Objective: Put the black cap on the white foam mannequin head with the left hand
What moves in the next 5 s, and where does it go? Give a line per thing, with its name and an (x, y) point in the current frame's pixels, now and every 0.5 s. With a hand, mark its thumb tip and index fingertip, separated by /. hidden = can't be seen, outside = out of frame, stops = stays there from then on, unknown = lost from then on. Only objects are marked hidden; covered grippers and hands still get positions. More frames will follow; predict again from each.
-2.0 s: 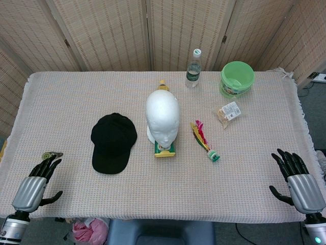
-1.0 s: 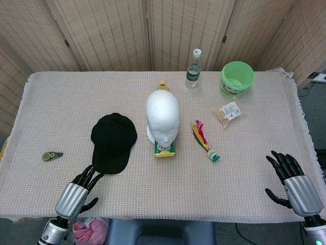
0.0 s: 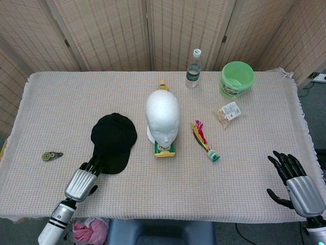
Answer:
black cap: (114, 142) (114, 142) (114, 142) (114, 142) (114, 142) (114, 142) (113, 142) (112, 139) (107, 133) (91, 123) (89, 112)
left hand: (97, 186)/(105, 164) (101, 180)/(106, 163) (103, 177)/(107, 162) (105, 175)/(107, 161) (105, 172)/(106, 160) (106, 171)/(107, 159) (106, 168)/(108, 158) (103, 164)/(104, 155) (96, 160)/(98, 151) (81, 153)/(82, 144) (75, 143)/(76, 133)

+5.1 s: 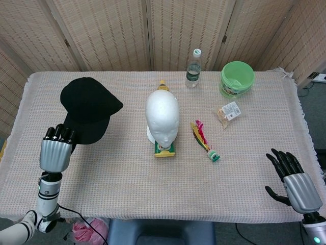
black cap: (89, 109) (94, 94) (107, 91) (125, 86) (139, 82) (149, 94) (158, 108) (160, 111) stops
left hand: (74, 141)/(75, 131) (77, 127)/(79, 116) (89, 121)/(91, 111) (104, 115)/(108, 105) (118, 109)/(122, 99) (131, 121)/(135, 111) (142, 133)/(146, 124) (144, 137)/(148, 128) (145, 139)/(151, 126) (141, 140)/(149, 123) (124, 144)/(132, 123)
right hand: (266, 187)/(266, 154) (262, 185)/(261, 153) (261, 184)/(260, 152) (267, 184)/(269, 151) (268, 182)/(269, 150) (266, 186)/(266, 153) (270, 190)/(270, 156) stops

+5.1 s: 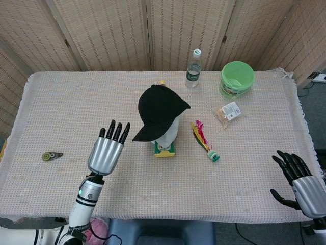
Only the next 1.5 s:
left hand: (120, 144)/(129, 123) (92, 142)/(92, 111) (56, 146)/(36, 120) (44, 188)/(27, 159)
right hand: (271, 190)/(273, 156) (268, 187)/(270, 154) (265, 185)/(265, 153) (263, 183)/(263, 151)

